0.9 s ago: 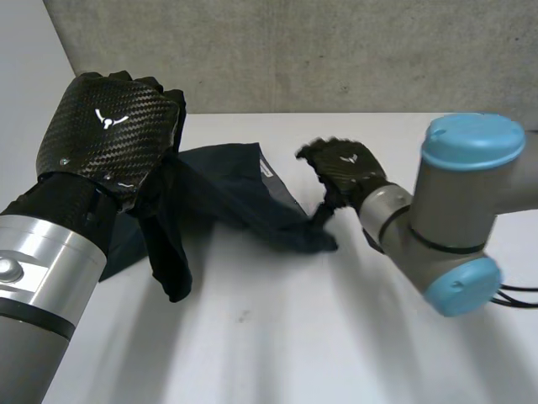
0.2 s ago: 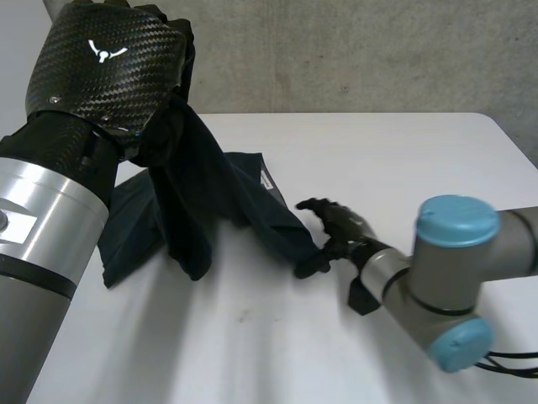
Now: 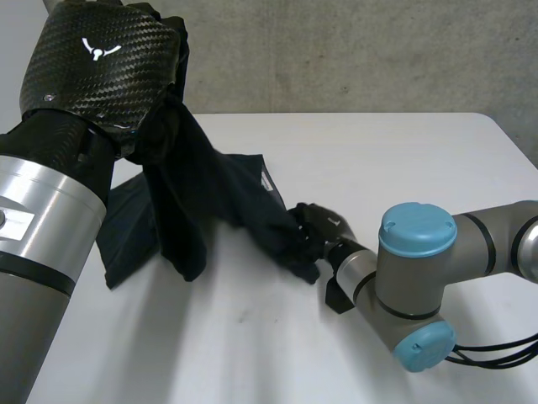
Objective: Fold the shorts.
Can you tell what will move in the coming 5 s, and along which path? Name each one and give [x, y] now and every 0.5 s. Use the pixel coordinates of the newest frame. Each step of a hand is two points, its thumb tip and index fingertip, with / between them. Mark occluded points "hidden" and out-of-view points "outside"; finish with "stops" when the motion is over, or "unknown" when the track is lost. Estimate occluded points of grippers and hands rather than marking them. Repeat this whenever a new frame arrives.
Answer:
dark navy shorts: [198, 206] [250, 248] [287, 278] [288, 264] [280, 258] [280, 257] [279, 256] [279, 255] [283, 259] [301, 268] [302, 279]
left black robot hand: [171, 108]/[180, 72] [180, 211]/[189, 179] [185, 274]/[194, 248] [191, 221]/[199, 205] [177, 210]/[187, 174] [186, 254]/[195, 223] [196, 297]/[202, 271] [192, 307]/[196, 282] [183, 295]/[185, 259] [176, 263]/[184, 189] [178, 227]/[187, 130]
right black robot hand: [287, 254]/[287, 227] [371, 264]/[361, 241] [430, 314]/[409, 298] [377, 202]/[365, 190] [356, 197]/[330, 168] [373, 226]/[352, 194] [391, 255]/[374, 220] [396, 263]/[382, 232] [384, 253]/[375, 235] [330, 249]/[320, 229] [294, 244]/[272, 215]

